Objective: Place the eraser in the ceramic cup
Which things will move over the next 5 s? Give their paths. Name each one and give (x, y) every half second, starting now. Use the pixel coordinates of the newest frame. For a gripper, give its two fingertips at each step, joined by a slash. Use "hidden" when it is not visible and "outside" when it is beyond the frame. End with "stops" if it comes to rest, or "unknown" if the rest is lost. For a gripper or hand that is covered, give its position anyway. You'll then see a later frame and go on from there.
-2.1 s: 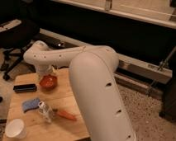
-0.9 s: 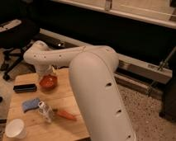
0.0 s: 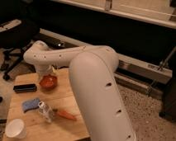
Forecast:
robot's right gripper: (38, 81)/(57, 75) (38, 81)/(56, 75) (38, 82)/(55, 72) (34, 80)/(45, 66) (24, 79)/(27, 63) (22, 79)/(23, 62) (24, 80)/(24, 64) (20, 81)/(20, 65) (17, 82)/(18, 66) (5, 82)/(10, 65) (8, 83)/(10, 66)

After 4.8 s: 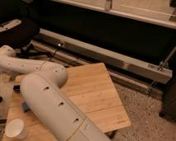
black eraser: (25, 88) (25, 88) (25, 88) hidden hidden hidden (25, 88) (25, 88) (25, 88) (25, 85) (25, 84)
robot's right gripper: (5, 82)/(9, 65) (11, 84)/(11, 67) (6, 89)/(5, 72) (10, 89)/(10, 74) (11, 90)/(11, 75) (12, 94)/(11, 79) (12, 96)/(12, 81) (18, 91)/(20, 78) (15, 87)/(15, 82) (14, 86)/(14, 84) (13, 88)/(12, 78)

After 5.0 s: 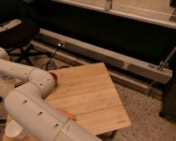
black eraser: (25, 84) (26, 84) (26, 84) (26, 85) (27, 87) (27, 88) (25, 83) (24, 79) (25, 81) (22, 84) (17, 87)
robot's right gripper: (13, 88)/(12, 78) (14, 90)/(13, 76) (14, 89)/(13, 75) (16, 91)/(15, 78) (18, 93)/(17, 80) (17, 90)/(16, 85) (13, 84)/(13, 83) (12, 77)/(12, 76) (14, 80)/(13, 79) (10, 82)/(10, 81) (3, 86)/(3, 84)

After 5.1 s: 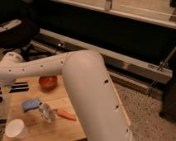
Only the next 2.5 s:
black eraser: (16, 88) (14, 92) (13, 94) (14, 96) (13, 96) (11, 96)
robot's right gripper: (1, 87)/(1, 86) outside outside outside stops

